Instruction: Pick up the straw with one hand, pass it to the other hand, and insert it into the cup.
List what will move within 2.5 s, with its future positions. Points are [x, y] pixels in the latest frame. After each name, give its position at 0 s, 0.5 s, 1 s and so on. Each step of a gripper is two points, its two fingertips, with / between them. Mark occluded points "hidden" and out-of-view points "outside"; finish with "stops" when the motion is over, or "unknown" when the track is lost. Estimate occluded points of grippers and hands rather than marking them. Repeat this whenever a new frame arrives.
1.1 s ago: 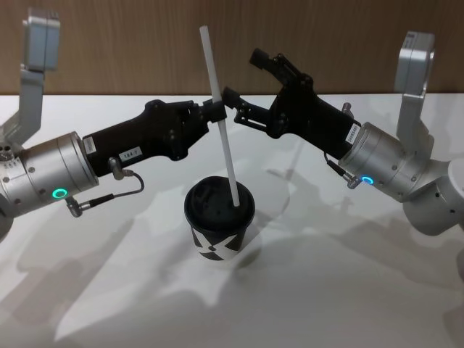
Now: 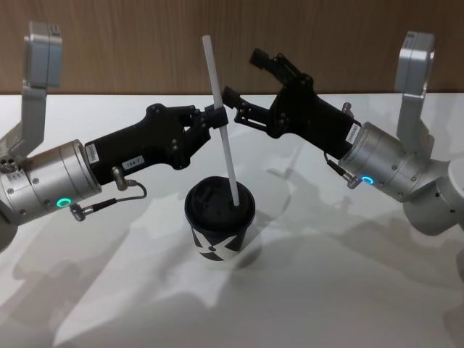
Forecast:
white straw: [223, 125] [227, 147] [231, 169] [234, 188] [232, 191] [232, 191]
robot's left gripper: [223, 110]/[224, 112] [224, 113]/[226, 114] [228, 119]/[230, 121] [225, 110]/[237, 127] [209, 93]/[234, 129] [191, 88]/[220, 129]

